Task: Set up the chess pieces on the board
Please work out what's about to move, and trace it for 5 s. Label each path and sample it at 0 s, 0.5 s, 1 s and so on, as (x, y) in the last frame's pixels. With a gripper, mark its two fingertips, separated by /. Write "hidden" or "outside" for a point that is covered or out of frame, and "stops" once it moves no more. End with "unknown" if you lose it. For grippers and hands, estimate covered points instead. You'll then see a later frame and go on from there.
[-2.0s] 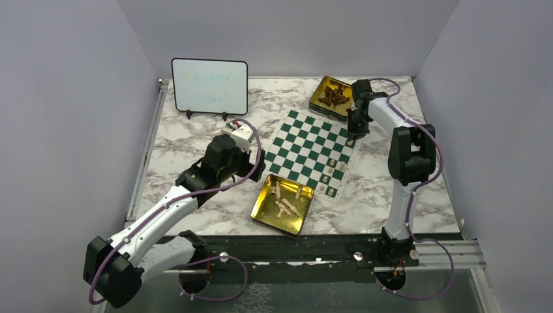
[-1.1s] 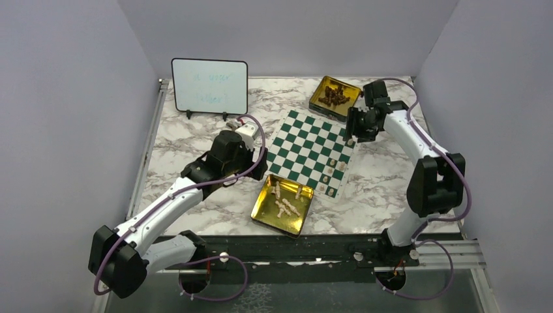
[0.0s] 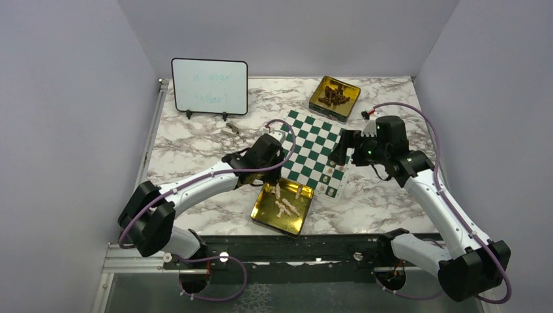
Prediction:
light wooden chess piece: (273, 189) hidden hidden hidden hidden hidden hidden (300, 184) (302, 182) (302, 181) (305, 178)
robot's left gripper: (271, 173)/(280, 176) (276, 180)/(284, 182) (275, 185)/(283, 187) (277, 185)/(284, 186) (280, 189)/(287, 191) (280, 191)/(283, 192) (289, 181)/(292, 182) (298, 183)/(300, 185) stops
robot's right gripper: (330, 156)/(351, 156) (330, 157)/(352, 157) (330, 158)/(351, 158) (330, 158)/(351, 158) (330, 158)/(351, 158) (330, 157)/(351, 157) (323, 164)/(333, 164) (312, 174)/(317, 175) (306, 177)/(309, 177) stops

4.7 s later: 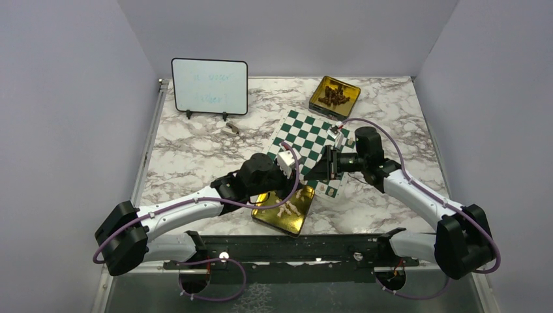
light wooden chess piece: (302, 181) (306, 176) (318, 166) (328, 156) hidden hidden hidden hidden hidden hidden (344, 132)
robot's left gripper: (302, 183)/(303, 185) (300, 183)/(302, 185) (293, 184)/(295, 186) (288, 181)/(290, 182) (283, 177)/(285, 178) stops
robot's right gripper: (304, 177)/(306, 178) (306, 176)/(307, 176) (313, 162)/(314, 162) (333, 150)/(335, 150) (339, 144)/(341, 144) (337, 131)/(339, 131) (343, 127)/(346, 127) (345, 129)/(348, 129) (343, 130)/(346, 130) (342, 130)/(347, 131) (340, 126)/(348, 127)

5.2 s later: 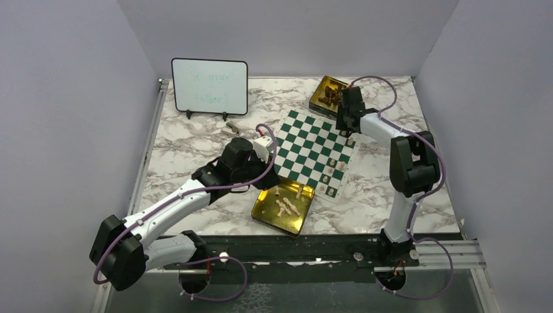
light wooden chess piece: (277, 185) (277, 182) (279, 172) (279, 166) (276, 163) (276, 160) (276, 159) (288, 152) (309, 157) (328, 174) (334, 180)
robot's left gripper: (279, 179)/(281, 181) (281, 173)/(283, 174) (279, 166)/(281, 165) (278, 161)/(278, 159) (274, 158)/(274, 156) (273, 157)/(273, 155) (272, 157)/(272, 154) (271, 165)/(272, 146) (254, 154)/(271, 148) (242, 158)/(264, 166) (237, 155)/(260, 166)
robot's right gripper: (341, 126)/(351, 127) (334, 118)/(343, 119) (306, 140)/(314, 138) (292, 153)/(299, 150) (282, 159)/(289, 158) (272, 163)/(276, 162) (275, 162)/(276, 162) (284, 156)/(285, 155) (318, 156)/(319, 155) (332, 173)/(334, 173) (335, 180)/(336, 180)

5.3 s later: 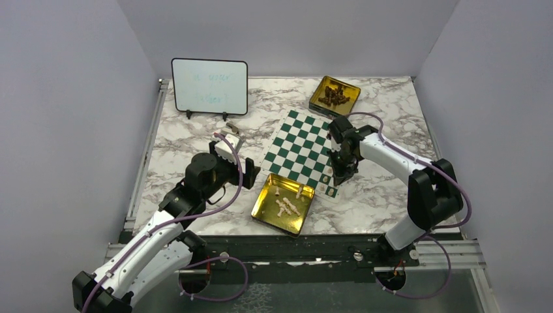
robot's left gripper: (237, 155)/(259, 167) (237, 155)/(259, 167) (237, 155)/(259, 167) (237, 156)/(259, 167) (237, 156)/(259, 167) (237, 156)/(259, 167) (236, 156)/(259, 168) (236, 158)/(259, 169) (249, 157)/(268, 164) (276, 178)/(288, 181) (276, 183)/(284, 185)
robot's right gripper: (336, 184)/(337, 184) (337, 185)/(338, 184) (336, 183)/(337, 183) (336, 183)/(337, 183) (335, 179)/(336, 179) (335, 180)/(336, 180) (333, 181)/(338, 181) (331, 174)/(340, 173) (327, 165)/(341, 164) (327, 161)/(342, 161) (333, 159)/(348, 160)

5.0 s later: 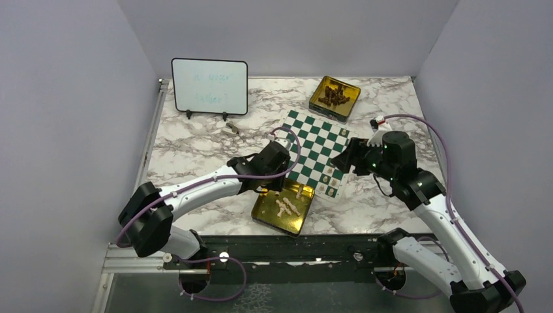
light wooden chess piece: (277, 192) (277, 192) hidden hidden hidden hidden (301, 184) (302, 186) (305, 179) (314, 166) (324, 151)
robot's left gripper: (276, 183)/(284, 185) (278, 188)/(284, 190) (276, 192)/(281, 193) (277, 193)/(280, 194) (284, 186)/(286, 187) (294, 184)/(296, 186) (300, 186)/(302, 188) (301, 187)/(303, 189) (297, 182)/(305, 193) (286, 175)/(303, 193) (258, 161)/(278, 168)
robot's right gripper: (333, 159)/(348, 160) (335, 158)/(351, 159) (335, 159)/(351, 159) (335, 161)/(351, 162) (326, 166)/(336, 167) (309, 175)/(313, 176) (303, 182)/(306, 183) (302, 184)/(302, 184) (303, 181)/(304, 182) (317, 161)/(318, 161) (330, 144)/(331, 144)

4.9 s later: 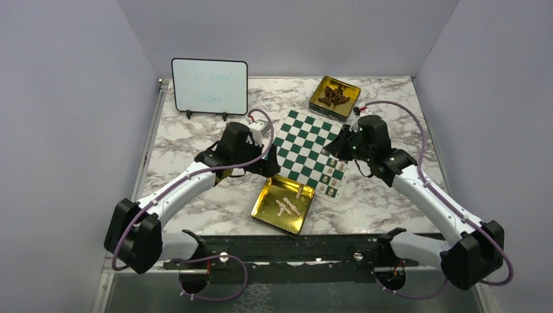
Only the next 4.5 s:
light wooden chess piece: (324, 151) hidden hidden hidden hidden hidden hidden hidden (340, 140) hidden
robot's left gripper: (261, 162)/(280, 169) (247, 159)/(268, 167) (243, 159)/(264, 168) (243, 159)/(264, 168) (243, 160)/(264, 168) (242, 160)/(264, 168) (242, 159)/(264, 168) (242, 159)/(263, 168) (239, 159)/(261, 166) (251, 169)/(266, 172)
robot's right gripper: (327, 147)/(329, 147) (337, 136)/(339, 136) (336, 137)/(338, 137) (342, 133)/(343, 133) (341, 137)/(343, 137) (342, 138)/(344, 138) (342, 137)/(343, 137) (339, 138)/(345, 138) (337, 127)/(348, 128) (329, 141)/(344, 143)

